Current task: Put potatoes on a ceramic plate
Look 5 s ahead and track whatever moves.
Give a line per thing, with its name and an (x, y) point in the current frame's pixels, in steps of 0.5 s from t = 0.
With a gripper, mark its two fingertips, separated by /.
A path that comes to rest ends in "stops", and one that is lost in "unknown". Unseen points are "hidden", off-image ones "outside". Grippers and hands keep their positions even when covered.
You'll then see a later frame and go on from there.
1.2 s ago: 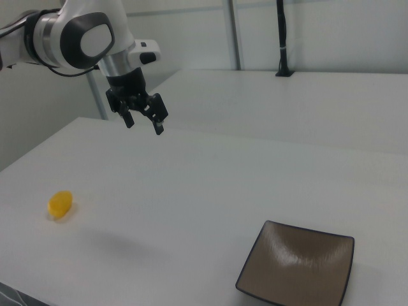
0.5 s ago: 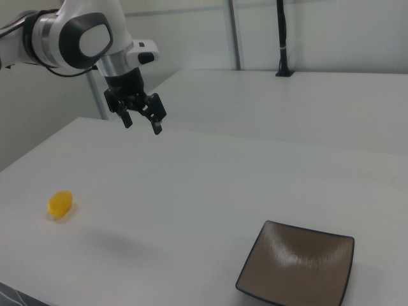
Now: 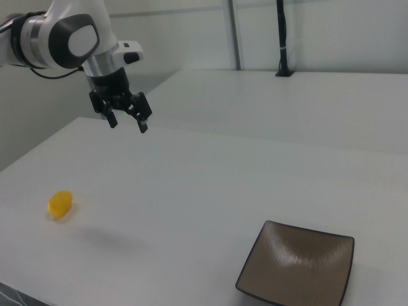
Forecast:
yellow potato: (60, 204) (60, 204) (60, 204) (60, 204) (60, 204) (60, 204) (60, 204) (60, 197) (63, 174) (69, 153) (102, 148)
gripper: (144, 132)/(116, 127) (114, 137)/(85, 136) (89, 143)/(59, 144) (61, 156)/(35, 154) (58, 178)/(34, 176) (69, 195)/(46, 194) (71, 206)/(50, 205) (68, 208)/(53, 207) (71, 196)/(56, 195) (76, 157)/(61, 154) (103, 140)/(85, 137)

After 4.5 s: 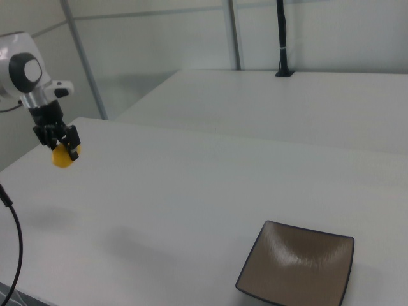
yellow potato: (66, 154) (99, 148) (133, 143) (181, 161) (240, 194) (268, 224) (282, 252) (288, 258) (291, 260) stops
gripper: (75, 160)/(60, 158) (100, 140)/(82, 137) (137, 143)/(118, 140) (203, 155)/(181, 151) (259, 197)/(235, 192) (292, 238)/(267, 234) (300, 258)/(274, 254) (308, 267)/(278, 263) (313, 257)/(274, 253) (271, 189)/(235, 185) (188, 140)/(155, 132)

